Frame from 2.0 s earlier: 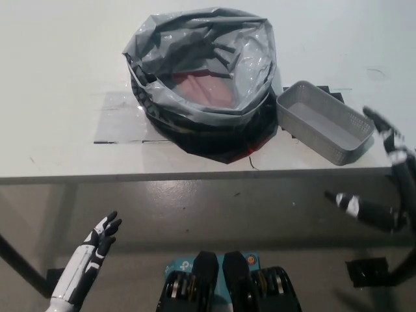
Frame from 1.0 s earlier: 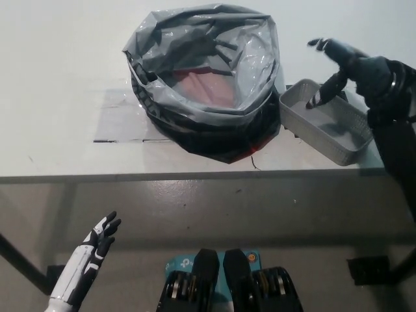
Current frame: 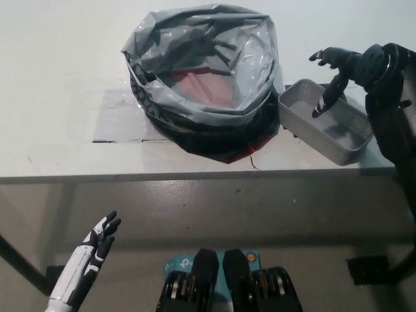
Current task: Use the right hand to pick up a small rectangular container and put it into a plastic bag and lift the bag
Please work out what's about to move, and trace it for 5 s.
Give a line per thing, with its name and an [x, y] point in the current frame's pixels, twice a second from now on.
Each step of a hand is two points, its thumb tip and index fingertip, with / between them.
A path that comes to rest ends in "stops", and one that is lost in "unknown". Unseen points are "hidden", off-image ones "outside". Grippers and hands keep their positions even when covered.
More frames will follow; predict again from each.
small grey rectangular container: [326, 122] [326, 122] [326, 122] [326, 122] [325, 118] [325, 108] [323, 98] [342, 49] [364, 5] hidden [207, 22]
right hand: [314, 116]/[310, 59] [310, 117]/[307, 60] [301, 117]/[299, 61] [303, 129]/[299, 76] [306, 133]/[307, 83] [306, 121]/[319, 76] [303, 102]/[326, 68] [314, 38]/[358, 18] outside outside [168, 11]/[198, 0]

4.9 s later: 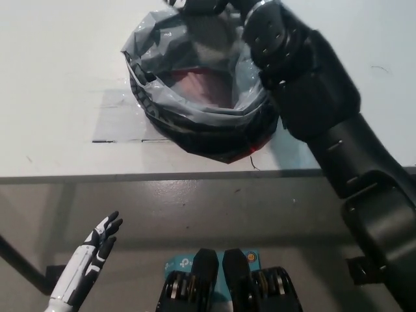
small grey rectangular container: [208, 16] [203, 47] [207, 74] [209, 92] [209, 95] [209, 95] [209, 95] [210, 95] [205, 95] [192, 98] [188, 97]
grey and black plastic bag: [203, 83] [205, 83] [217, 86] [217, 89] [216, 90] [216, 90] [216, 90] [216, 90] [212, 91] [199, 95] [193, 94]
right hand: [166, 1]/[198, 0] [175, 47]/[197, 0] [183, 86]/[188, 30] [191, 102]/[191, 43] [176, 49]/[192, 0] [212, 12]/[237, 0] [255, 68]/[274, 14] [263, 80]/[285, 35] [251, 73]/[278, 38] [234, 68]/[259, 47] [248, 71]/[261, 51]

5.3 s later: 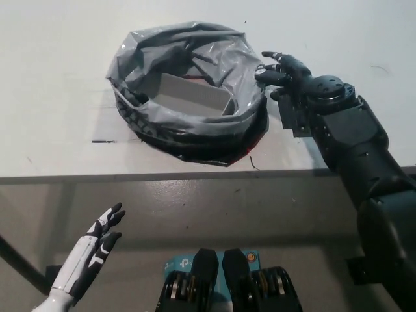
small grey rectangular container: [186, 96] [187, 96] [188, 96] [188, 96] [188, 96] [188, 96] [188, 96] [188, 98] [179, 99] [183, 92] [183, 54]
grey and black plastic bag: [190, 93] [190, 89] [190, 89] [190, 89] [190, 89] [190, 89] [190, 89] [190, 91] [181, 93] [184, 85] [180, 45]
left hand: [120, 234]/[121, 204] [122, 230]/[122, 200] [123, 228]/[122, 197] [123, 230]/[122, 198] [123, 233]/[122, 201] [124, 235]/[123, 203] [124, 235]/[124, 202] [125, 232]/[125, 200] [125, 231]/[126, 199] [126, 226]/[128, 193] [128, 226]/[130, 193]
right hand: [256, 73]/[263, 53] [264, 46]/[260, 25] [285, 1]/[279, 0] [234, 39]/[251, 0] [240, 68]/[258, 10] [245, 72]/[264, 16] [237, 90]/[259, 42] [236, 106]/[263, 66] [240, 78]/[262, 59] [246, 50]/[268, 43] [234, 9]/[254, 8]

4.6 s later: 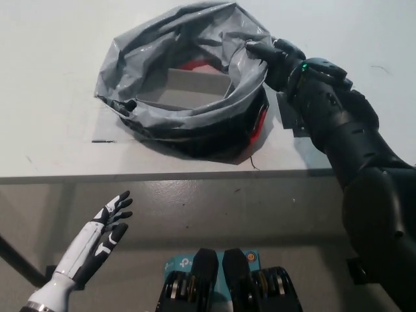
small grey rectangular container: [185, 90] [182, 45] hidden hidden [124, 103] [114, 103] [113, 104] [115, 104] stops
grey and black plastic bag: [186, 83] [179, 36] [137, 11] [109, 6] [113, 54] [116, 88] [117, 91] [120, 92] stops
left hand: [127, 225]/[129, 192] [129, 227]/[131, 193] [129, 227]/[131, 194] [130, 227]/[132, 195] [133, 228]/[136, 195] [135, 229]/[138, 196] [136, 231]/[139, 197] [138, 232]/[140, 198] [140, 220]/[143, 187] [142, 210]/[144, 178] [138, 214]/[141, 183]
right hand: [247, 45]/[270, 40] [231, 0]/[250, 0] outside outside [156, 27]/[176, 23] [166, 51]/[183, 38] [174, 21]/[196, 14] outside [258, 42]/[300, 0] [291, 90]/[326, 28] [309, 166]/[346, 85]

